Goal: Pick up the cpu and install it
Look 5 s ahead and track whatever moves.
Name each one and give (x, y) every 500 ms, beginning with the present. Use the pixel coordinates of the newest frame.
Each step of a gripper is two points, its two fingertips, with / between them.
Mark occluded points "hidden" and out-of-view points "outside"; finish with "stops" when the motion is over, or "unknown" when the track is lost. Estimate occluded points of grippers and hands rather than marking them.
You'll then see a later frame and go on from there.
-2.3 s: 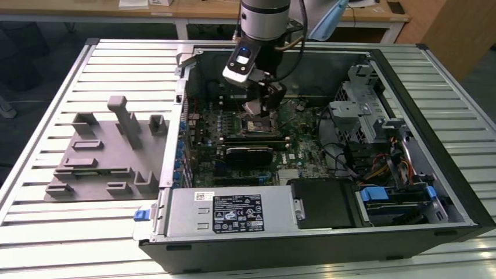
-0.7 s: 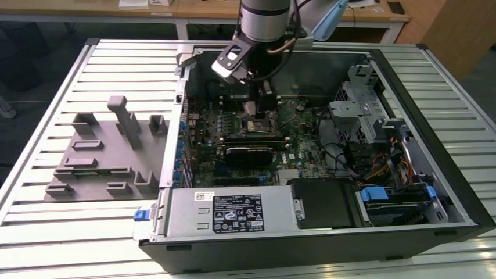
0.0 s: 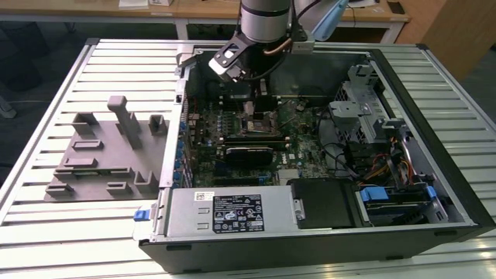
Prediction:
silver square CPU: (255, 110) (255, 111) (255, 112) (255, 113) (256, 114) (257, 116) (257, 118) stops
gripper: (258, 118)/(256, 104) (256, 118)/(256, 104) (256, 119)/(257, 104) (256, 119)/(257, 105) (257, 121)/(257, 107) (258, 123)/(258, 109) (258, 125)/(258, 111) (259, 126)/(259, 112) stops

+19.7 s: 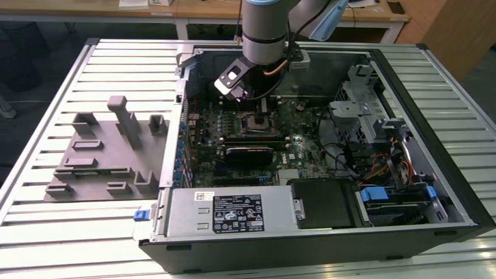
gripper: (259, 123)/(259, 120) (259, 122)/(259, 121) (259, 122)/(259, 122) (259, 122)/(259, 122) (259, 122)/(259, 122) (259, 122)/(259, 122) (259, 122)/(259, 122) (259, 122)/(259, 122) (259, 120)/(259, 120) (260, 117)/(260, 117) (261, 113)/(261, 112)

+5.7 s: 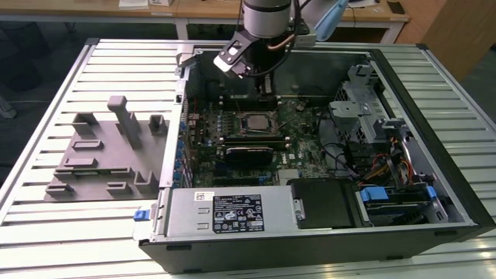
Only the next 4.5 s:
gripper: (262, 107)/(262, 106) (263, 103)/(263, 103) (263, 102)/(263, 102) (263, 102)/(263, 102) (263, 101)/(263, 101) (263, 99)/(263, 99) (263, 98)/(263, 98) (265, 98)/(265, 98) (268, 98)/(268, 98) (271, 98)/(271, 98)

